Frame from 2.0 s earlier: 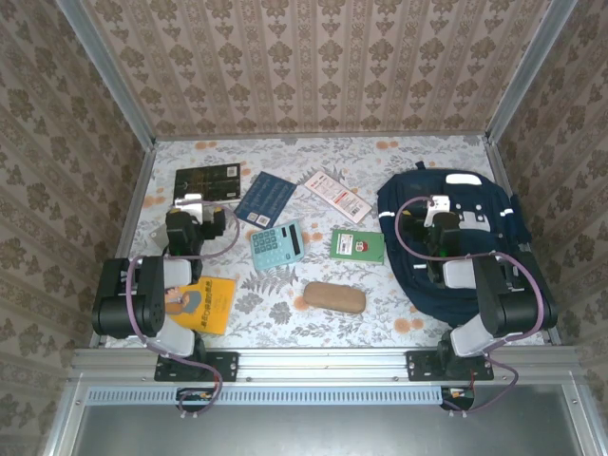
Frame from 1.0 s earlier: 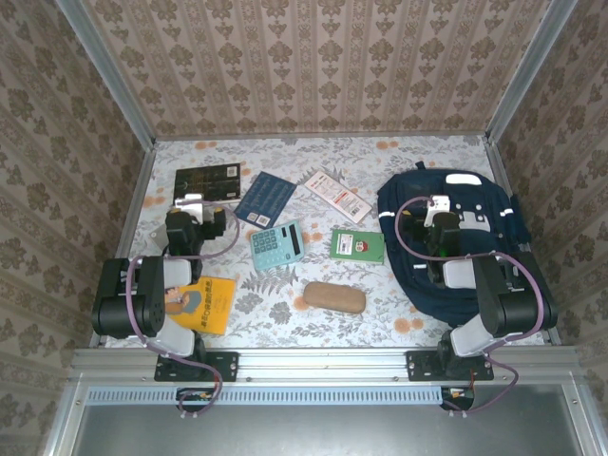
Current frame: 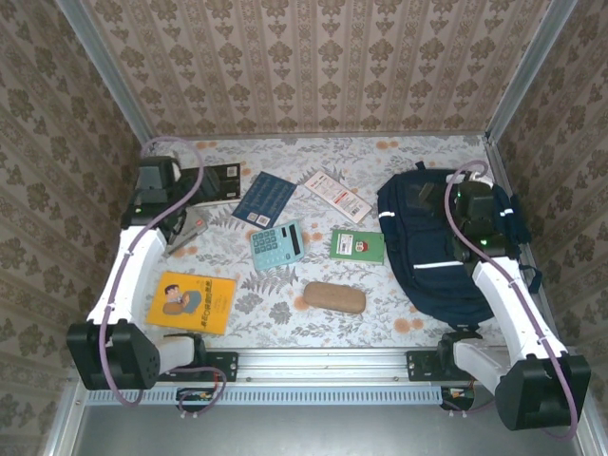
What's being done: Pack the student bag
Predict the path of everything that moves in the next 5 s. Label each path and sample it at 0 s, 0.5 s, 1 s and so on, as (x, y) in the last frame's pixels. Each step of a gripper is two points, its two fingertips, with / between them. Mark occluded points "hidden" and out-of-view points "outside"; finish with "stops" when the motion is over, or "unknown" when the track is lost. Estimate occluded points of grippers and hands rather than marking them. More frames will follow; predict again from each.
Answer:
navy blue backpack: (450, 240) (450, 240) (433, 237) (418, 232) (418, 232) (418, 232) (418, 232) (418, 232) (418, 231) (419, 230) (393, 219)
green notebook: (357, 246) (357, 246) (338, 240) (318, 233) (318, 233) (318, 233) (318, 233) (321, 233) (322, 234) (322, 234) (288, 199)
brown glasses case: (334, 297) (334, 297) (334, 297) (328, 297) (328, 297) (328, 297) (328, 297) (328, 297) (328, 297) (328, 297) (314, 299)
white and red flat package: (338, 197) (338, 197) (338, 197) (333, 193) (333, 193) (333, 193) (333, 193) (337, 193) (338, 192) (336, 191) (333, 185)
dark blue book: (264, 200) (264, 200) (264, 200) (264, 200) (264, 200) (264, 200) (264, 200) (268, 199) (276, 198) (276, 198) (247, 185)
black book: (207, 184) (207, 184) (207, 184) (207, 184) (207, 184) (207, 184) (207, 184) (207, 184) (207, 184) (207, 184) (195, 180)
robot's left gripper: (176, 192)/(208, 178) (211, 202)/(245, 193) (214, 204)/(249, 197) (221, 208)/(255, 203) (231, 214)/(265, 211) (229, 200)/(255, 193) (236, 208)/(260, 201) (256, 205)/(281, 199) (323, 234)/(347, 233) (348, 253)/(349, 253) (316, 210)/(316, 210)
robot's right gripper: (432, 190)/(464, 205) (415, 255)/(446, 273) (353, 243)/(384, 253) (319, 200)/(350, 207) (346, 223)/(381, 223) (315, 222)/(344, 222) (301, 216)/(329, 217) (337, 220)/(367, 223) (398, 234)/(428, 245) (399, 240)/(430, 250) (389, 247)/(419, 256)

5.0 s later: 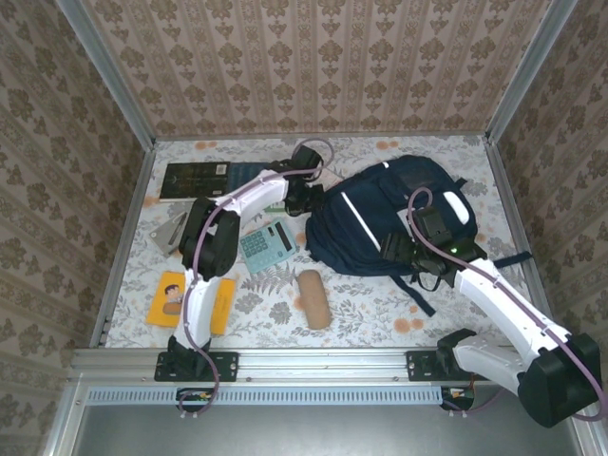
navy blue backpack: (393, 219) (382, 215) (382, 215) (381, 214) (378, 209) (375, 203) (371, 201) (368, 199) stops
green notebook: (288, 199) (283, 189) (283, 189) (283, 189) (281, 187) (280, 186) (278, 184) stops
dark blue book: (247, 185) (240, 184) (240, 184) (240, 184) (239, 184) (237, 184) stops
black book: (195, 180) (188, 179) (188, 179) (188, 179) (186, 179) (185, 179) stops
robot's left gripper: (314, 209)/(314, 209) (301, 198)/(315, 197) (326, 232)/(341, 234) (352, 258)/(367, 264) (362, 269)/(376, 275) (362, 273)/(371, 276) (369, 259)/(381, 265) (363, 251)/(373, 259) (368, 245)/(377, 252) (372, 236)/(380, 243) (376, 233)/(383, 238)
robot's right gripper: (389, 248)/(419, 256) (387, 250)/(411, 256) (404, 259)/(422, 272) (419, 247)/(429, 266) (415, 252)/(415, 252) (413, 226)/(413, 226) (409, 226)/(409, 226) (406, 217)/(406, 217) stops

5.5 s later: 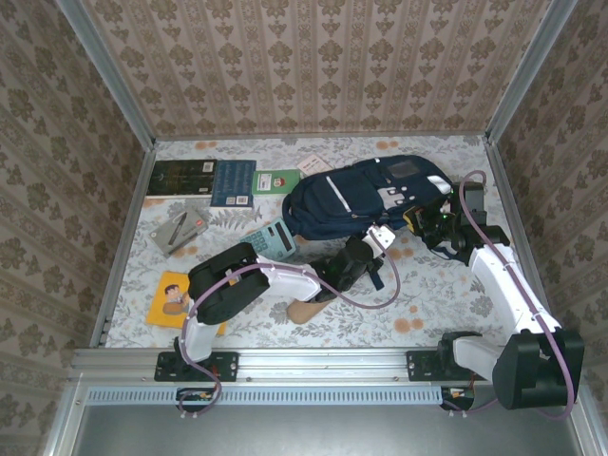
navy blue backpack: (366, 198) (365, 198) (365, 198) (367, 199) (371, 202) (375, 206) (383, 207) (388, 208) (390, 208) (396, 207) (400, 208)
robot's left gripper: (378, 232)/(383, 236) (379, 232)/(379, 232) (363, 234)/(364, 234) (342, 238)/(342, 238) (302, 238)/(303, 238) (299, 240)/(300, 241) (338, 262)/(338, 262) (350, 272)/(350, 272) (353, 276)/(353, 276) (344, 263)/(344, 263) (305, 222)/(305, 222)
robot's right gripper: (404, 217)/(404, 217) (404, 218)/(404, 218) (404, 219)/(404, 219) (408, 224)/(408, 224) (412, 229)/(412, 229) (415, 232)/(415, 232) (424, 202)/(439, 218) (391, 250)/(404, 264) (377, 259)/(386, 273) (393, 259)/(393, 259) (410, 258)/(410, 258)

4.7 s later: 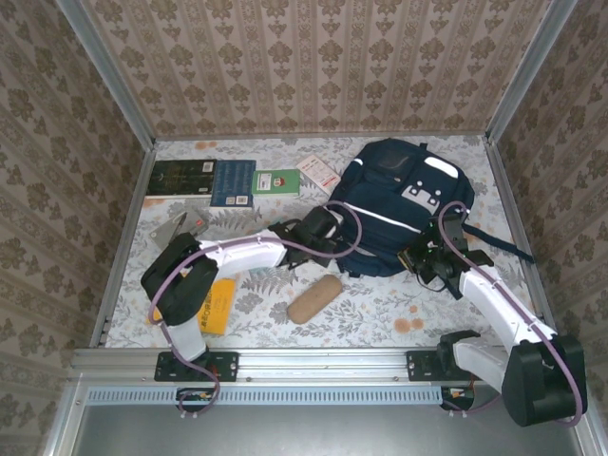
robot's left gripper: (326, 247)/(326, 247) (308, 219)/(308, 219) (329, 236)/(338, 238) (335, 237)/(345, 239) (338, 240)/(345, 242) (339, 245)/(346, 246) (343, 250)/(350, 252) (343, 253)/(350, 255) stops

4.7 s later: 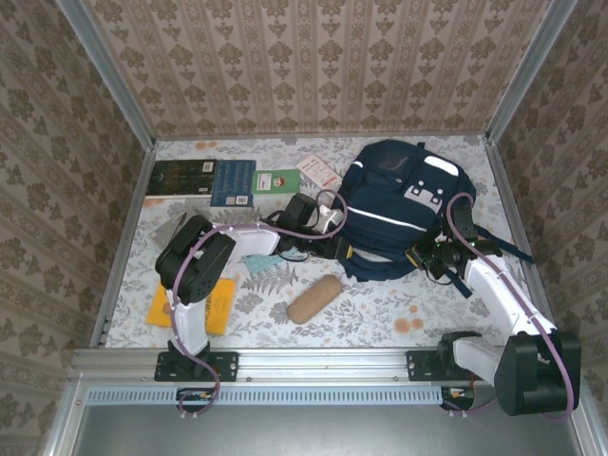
navy blue backpack: (402, 209) (402, 209) (402, 209) (402, 209) (401, 209) (400, 209) (400, 209) (399, 209) (395, 198) stops
robot's left gripper: (345, 254)/(351, 255) (344, 255)/(349, 256) (344, 253)/(349, 252) (346, 256)/(351, 255) (347, 257)/(348, 257) (339, 255)/(339, 255) (326, 238)/(326, 238) (317, 222)/(317, 222) (324, 235)/(324, 235) (314, 228)/(320, 229) (302, 218)/(312, 219)
robot's right gripper: (409, 255)/(409, 255) (409, 255)/(409, 255) (409, 255)/(409, 255) (409, 256)/(409, 256) (409, 256)/(409, 256) (409, 255)/(409, 255) (409, 255)/(409, 255) (410, 254)/(410, 254) (426, 227)/(426, 228) (420, 213)/(431, 221) (349, 233)/(360, 237)

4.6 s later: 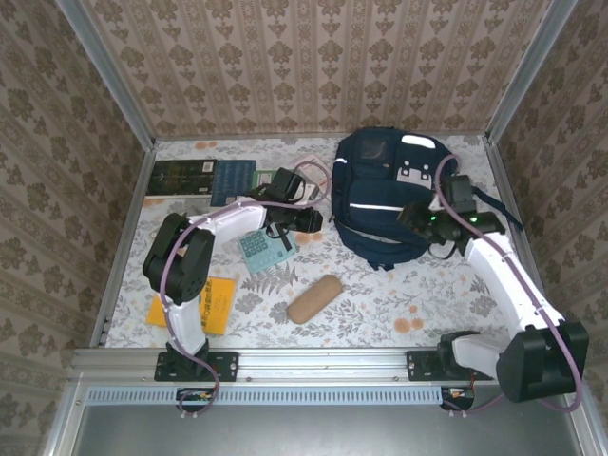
navy blue backpack: (391, 196) (395, 198) (398, 200) (401, 202) stops
robot's left gripper: (312, 224)/(319, 225) (302, 218)/(311, 219) (310, 223)/(320, 225) (332, 233)/(341, 234) (339, 232)/(348, 231) (347, 235)/(355, 234) (354, 242)/(361, 241) (355, 247)/(359, 246) (348, 243)/(348, 243) (336, 215)/(336, 215) (333, 225)/(342, 225)
robot's right gripper: (404, 218)/(416, 225) (342, 229)/(353, 232) (363, 244)/(374, 248) (373, 241)/(376, 242) (367, 237)/(368, 238) (374, 240)/(375, 240) (375, 241)/(375, 241) (375, 241)/(376, 241) (376, 241)/(376, 242) (377, 247)/(378, 248) (379, 250)/(380, 250)

